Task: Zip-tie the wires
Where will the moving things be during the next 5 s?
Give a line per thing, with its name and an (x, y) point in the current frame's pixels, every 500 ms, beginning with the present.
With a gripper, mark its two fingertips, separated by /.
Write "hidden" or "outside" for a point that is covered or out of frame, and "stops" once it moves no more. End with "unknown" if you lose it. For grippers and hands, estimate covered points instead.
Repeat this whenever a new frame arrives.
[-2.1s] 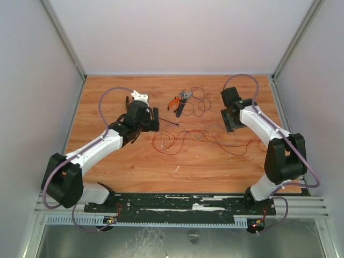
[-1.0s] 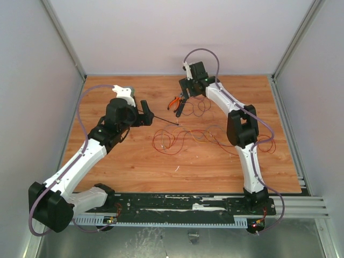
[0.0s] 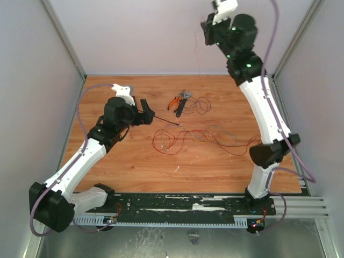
thin red wire: (199, 44) (196, 43) (194, 43) (192, 42) (194, 44) (196, 46) (197, 47) (197, 46) (201, 45) (209, 50) (209, 79)
left gripper: (145, 99)/(154, 116) (158, 91)/(170, 106) (171, 83)/(185, 95) (183, 76)/(198, 88) (187, 80)/(201, 92) (182, 79)/(196, 91) (172, 82)/(185, 93) (186, 101)/(195, 112) (200, 107)/(204, 114) (200, 110)/(201, 112) (180, 114)/(181, 116)
right gripper: (202, 24)/(203, 25) (200, 24)/(201, 25) (198, 24)/(199, 25) (197, 24)/(197, 26) (200, 27)/(201, 29) (203, 29)/(203, 30) (204, 28)/(204, 30) (204, 27)/(205, 29) (207, 26)/(208, 28) (222, 28)/(222, 30) (239, 64)/(240, 66)

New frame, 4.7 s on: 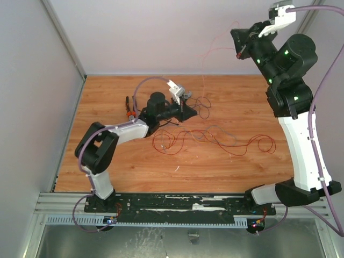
thin red wire: (213, 54) (207, 99) (203, 125) (201, 133) (201, 135) stops
left gripper: (196, 112)/(197, 113) (168, 116)/(169, 118) (155, 127)/(156, 128) (155, 135)/(156, 137) (156, 140)/(157, 141) (157, 139)/(158, 145) (161, 121)/(160, 143) (151, 112)/(158, 131) (146, 111)/(156, 128) stops
right gripper: (231, 31)/(232, 32) (245, 91)/(246, 93) (247, 123)/(249, 124) (241, 131)/(243, 131) (237, 136)/(240, 135) (234, 138)/(239, 137) (227, 125)/(242, 123) (212, 110)/(225, 108) (193, 106)/(206, 103) (195, 112)/(203, 110) (198, 111)/(200, 110)

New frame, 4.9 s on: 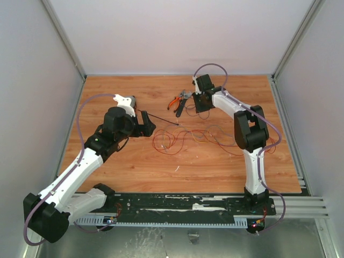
thin purple wire: (198, 108) (198, 101) (198, 72) (199, 75) (194, 78) (191, 83) (186, 83) (178, 78) (177, 77) (177, 77) (181, 74)
left gripper: (145, 111)/(155, 127) (144, 110)/(157, 126) (146, 85)/(162, 98) (154, 54)/(167, 60) (170, 54)/(176, 59) (174, 54)/(175, 56) (173, 49)/(173, 51) (167, 38)/(168, 40) (165, 38)/(166, 40) (163, 37)/(164, 39) (142, 52)/(142, 54)
right gripper: (197, 112)/(199, 112) (199, 101)/(202, 100) (203, 47)/(204, 48) (201, 39)/(202, 41) (193, 47)/(194, 49) (188, 54)/(189, 55) (191, 73)/(205, 82) (200, 110)/(213, 109) (190, 114)/(200, 113) (190, 116)/(192, 116) (220, 95)/(222, 97)

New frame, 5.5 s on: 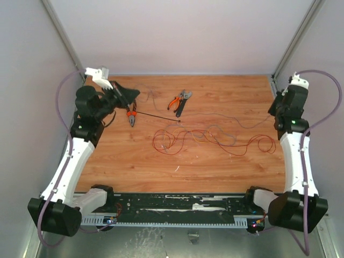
thin purple wire: (200, 113) (204, 133) (206, 135) (207, 138) stops
left gripper: (139, 91)/(140, 93) (143, 122)/(143, 124) (142, 131)/(144, 133) (138, 129)/(146, 135) (140, 113)/(148, 124) (141, 97)/(151, 112) (141, 85)/(153, 104) (138, 90)/(153, 108) (138, 91)/(153, 109) stops
right gripper: (269, 112)/(270, 113) (279, 132)/(280, 133) (278, 134)/(280, 137) (269, 130)/(274, 139) (244, 122)/(253, 129) (219, 113)/(231, 119) (195, 108)/(207, 112) (174, 114)/(181, 117) (175, 118)/(181, 122) (175, 120)/(181, 123) (177, 121)/(182, 124)

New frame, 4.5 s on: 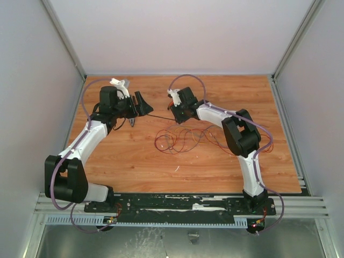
black zip tie: (158, 116) (158, 116) (159, 116) (161, 116) (167, 107) (182, 114) (187, 123) (187, 127) stops
left gripper: (138, 92)/(153, 110) (138, 93)/(153, 111) (138, 93)/(153, 112) (139, 93)/(154, 111) (145, 92)/(158, 108) (178, 103)/(184, 125) (192, 117)/(195, 133) (198, 125)/(200, 136) (202, 127)/(203, 135) (205, 129)/(206, 133) (208, 129)/(208, 132)
right gripper: (175, 120)/(181, 123) (177, 121)/(182, 124) (179, 123)/(183, 125) (182, 123)/(184, 124) (188, 115)/(190, 116) (201, 120)/(204, 121) (206, 129)/(208, 129) (208, 133)/(210, 133) stops

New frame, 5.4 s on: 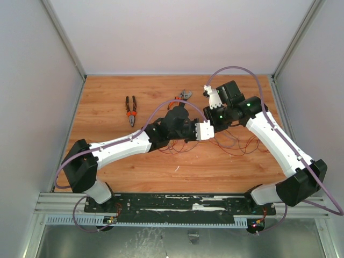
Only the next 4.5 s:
black zip tie: (188, 128) (182, 121) (183, 112) (184, 118) (183, 120) (182, 120) (181, 121) (181, 123) (182, 125) (184, 128)
left gripper: (209, 130)/(209, 132) (199, 110)/(200, 113) (192, 95)/(193, 97) (191, 100)/(191, 102) (188, 104)/(189, 106) (186, 104)/(187, 106) (185, 104)/(185, 105) stops
right gripper: (207, 130)/(214, 132) (211, 121)/(220, 128) (206, 123)/(219, 135) (194, 111)/(194, 121) (188, 108)/(184, 114) (189, 109)/(184, 116) (186, 111)/(182, 118) (179, 113)/(178, 118) (177, 115)/(177, 118) (179, 117)/(179, 119)

